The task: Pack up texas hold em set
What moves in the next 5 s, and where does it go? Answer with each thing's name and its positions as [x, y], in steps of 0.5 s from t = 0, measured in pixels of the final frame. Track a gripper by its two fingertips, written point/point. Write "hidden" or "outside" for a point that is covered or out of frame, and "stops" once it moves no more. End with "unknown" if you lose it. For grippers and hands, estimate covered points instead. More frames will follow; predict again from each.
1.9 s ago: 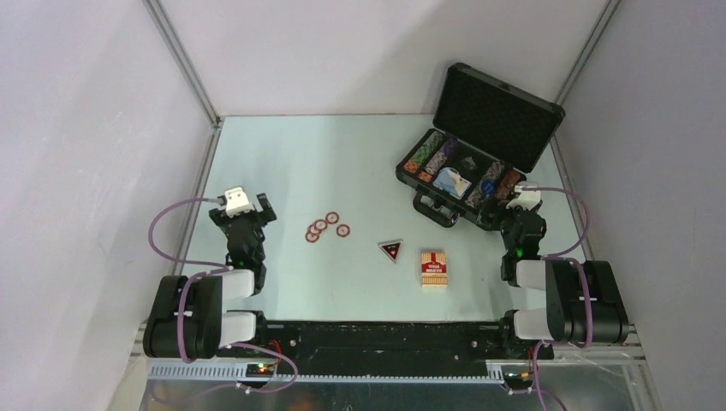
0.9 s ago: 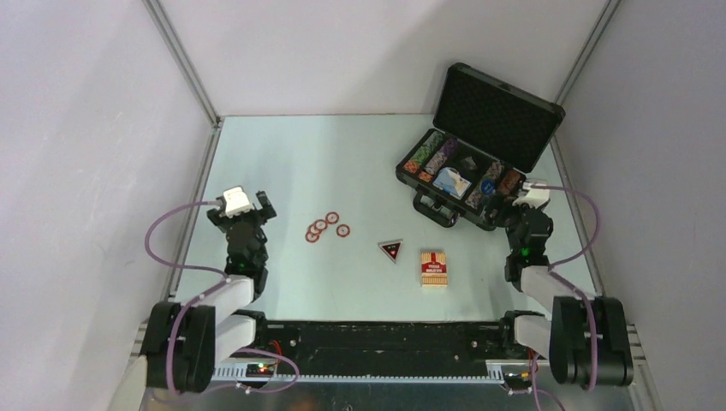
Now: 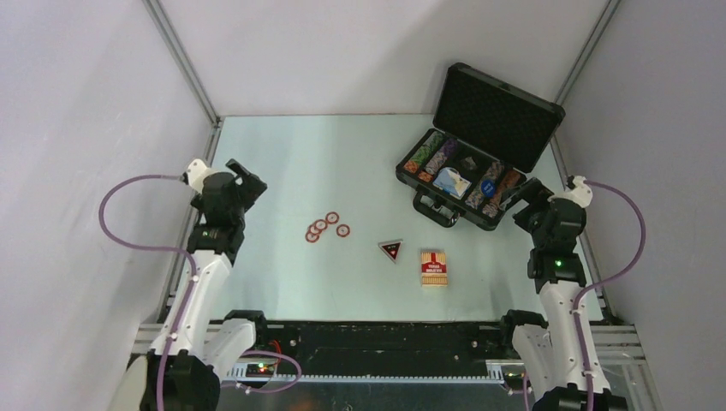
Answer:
red and yellow card box: [433, 268] [433, 268] [433, 268] [433, 268] [433, 268] [433, 268] [434, 262] [438, 222] [446, 182] [454, 157] [469, 152]
robot's left gripper: [231, 200]/[254, 176] [231, 211]/[250, 186] [213, 202]/[241, 182] [216, 210]/[244, 190] [217, 211]/[245, 192] [217, 211]/[245, 192] [218, 211]/[245, 193] [220, 211]/[247, 193] [222, 212]/[250, 193] [229, 212]/[255, 195] [231, 212]/[258, 195]
robot's right gripper: [505, 190]/[529, 208] [471, 203]/[498, 215] [425, 248]/[455, 249] [420, 269]/[451, 268] [420, 267]/[446, 267] [420, 268]/[444, 268] [422, 268]/[444, 266] [419, 242]/[441, 236] [436, 182]/[456, 172] [442, 158]/[456, 142] [460, 157]/[472, 142]

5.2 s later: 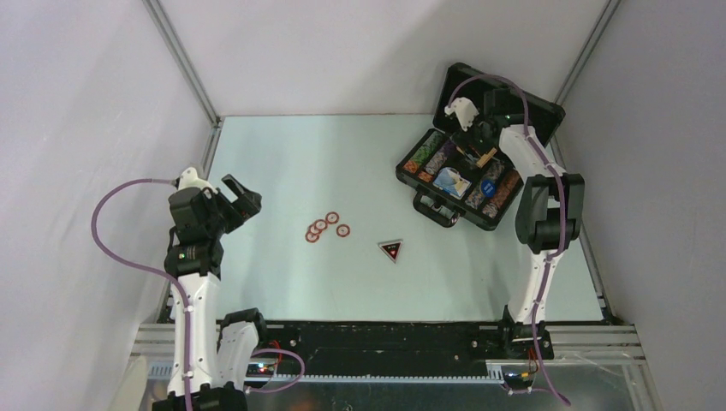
robot's right gripper: [468, 156]/[481, 141] [466, 163]/[478, 149] [465, 165]/[477, 150] [464, 165]/[476, 150] [463, 166]/[478, 146] [460, 159]/[476, 139] [457, 141]/[477, 128] [467, 136]/[486, 134] [471, 142]/[489, 144] [471, 145]/[484, 146] [472, 148]/[480, 149]

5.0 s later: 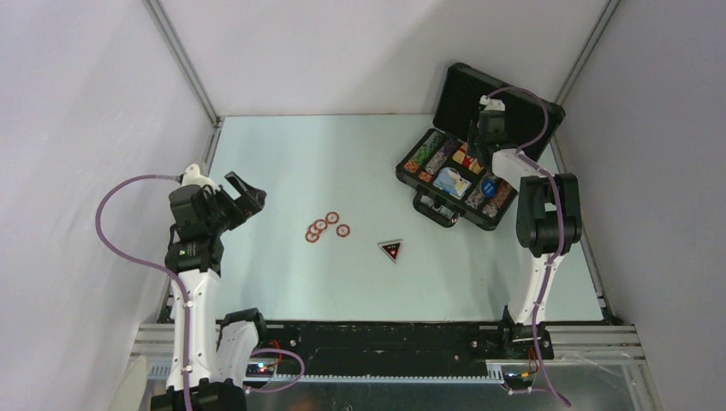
robot's right gripper: [471, 148]/[480, 149] [470, 153]/[477, 153] [456, 151]/[468, 150] [456, 145]/[467, 142] [459, 148]/[467, 146] [458, 152]/[464, 150] [459, 160]/[466, 158] [472, 148]/[488, 148] [473, 147]/[487, 150] [479, 141]/[492, 146] [479, 146]/[488, 150]

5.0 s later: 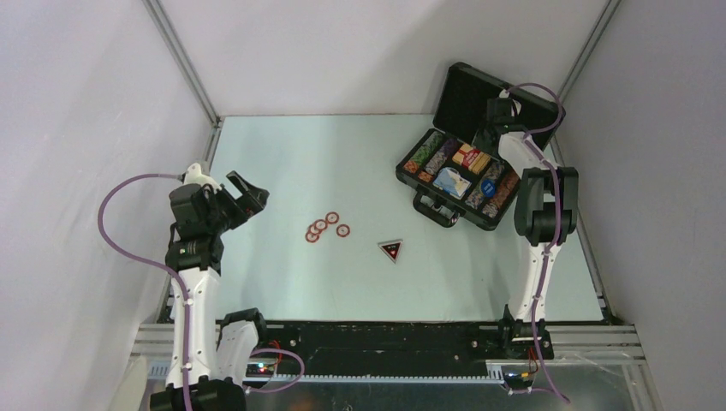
robot's right gripper: [479, 146]/[488, 150] [477, 147]/[485, 150] [474, 148]/[482, 151] [482, 149]/[494, 153] [482, 161]/[490, 165] [479, 162]/[483, 164] [478, 161]/[484, 164] [482, 148]/[486, 149] [473, 160]/[476, 161] [474, 159]/[476, 160] [479, 143]/[482, 144]

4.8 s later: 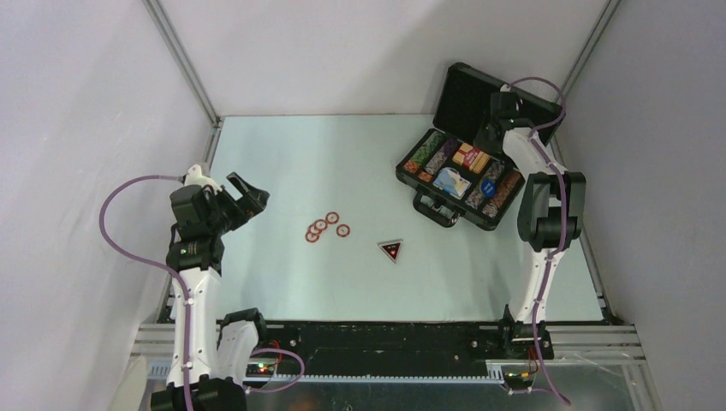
robot's right gripper: [479, 145]/[482, 147] [477, 146]/[481, 148] [476, 148]/[479, 150] [475, 151]/[479, 152] [477, 151]/[486, 153] [469, 157]/[478, 159] [466, 153]/[481, 155] [466, 155]/[483, 159] [441, 182]/[462, 184] [470, 184]/[492, 191] [408, 211]/[438, 214]

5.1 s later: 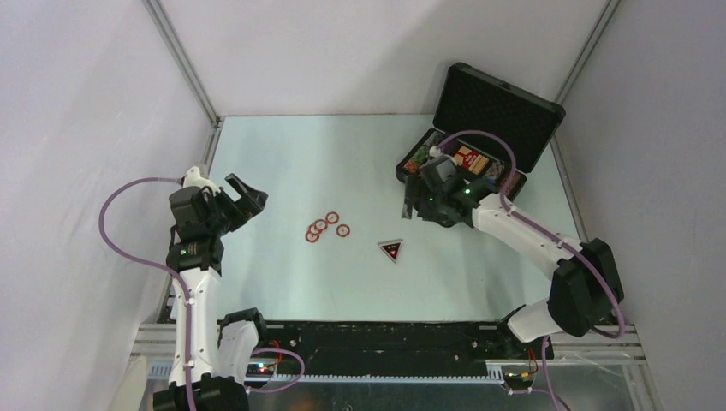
black triangular all-in button: [391, 249] [391, 249] [391, 249] [391, 249] [391, 249] [391, 249] [391, 249] [391, 249] [391, 249] [395, 243] [403, 231]
robot's right gripper: [404, 214]/[434, 217] [383, 229]/[413, 239] [377, 238]/[405, 251] [373, 243]/[402, 253] [375, 243]/[403, 251] [377, 243]/[403, 251] [378, 243]/[403, 250] [378, 243]/[401, 249] [380, 243]/[400, 248] [382, 242]/[402, 247] [390, 227]/[411, 232]

